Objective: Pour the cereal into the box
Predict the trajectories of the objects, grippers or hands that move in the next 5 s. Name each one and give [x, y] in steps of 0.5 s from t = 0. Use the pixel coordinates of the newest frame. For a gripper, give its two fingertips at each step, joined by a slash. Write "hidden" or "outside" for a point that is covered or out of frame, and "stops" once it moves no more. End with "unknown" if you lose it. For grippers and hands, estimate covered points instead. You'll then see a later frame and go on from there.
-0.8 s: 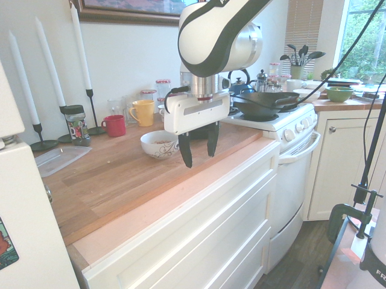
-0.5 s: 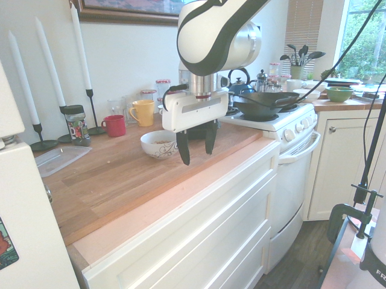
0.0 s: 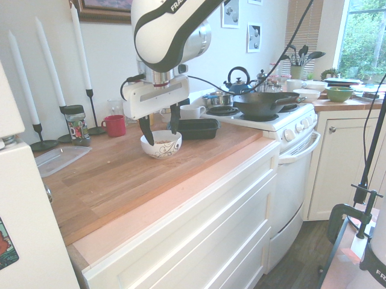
white patterned bowl: [161, 144] [161, 144] [161, 144] [162, 144] [166, 143] [166, 141] [163, 122] [173, 113] [177, 113] [181, 113] [183, 112]
black two-finger robot gripper: [152, 145]/[174, 134] [148, 151]/[167, 137] [145, 157]/[161, 141] [147, 157]/[157, 144] [153, 155]/[157, 145] [153, 152]/[157, 141] [146, 129]/[151, 119] [154, 114]/[162, 107] [160, 110]/[170, 105] [167, 106]/[178, 103] [170, 103]/[181, 102]

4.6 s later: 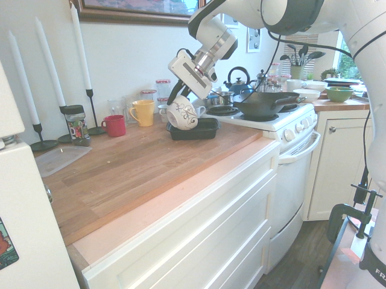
white patterned bowl: [182, 113] [183, 112] [185, 112] [186, 111] [185, 109] [183, 108] [173, 113] [163, 117] [154, 127] [147, 140] [140, 152]
black two-finger robot gripper: [168, 105]/[179, 102] [171, 103]/[182, 101] [173, 100]/[184, 100] [176, 98]/[187, 99] [176, 95]/[186, 97] [174, 92]/[185, 95] [160, 105]/[170, 103] [145, 118]/[154, 111] [137, 133]/[144, 124] [132, 151]/[137, 141] [127, 168]/[131, 157]

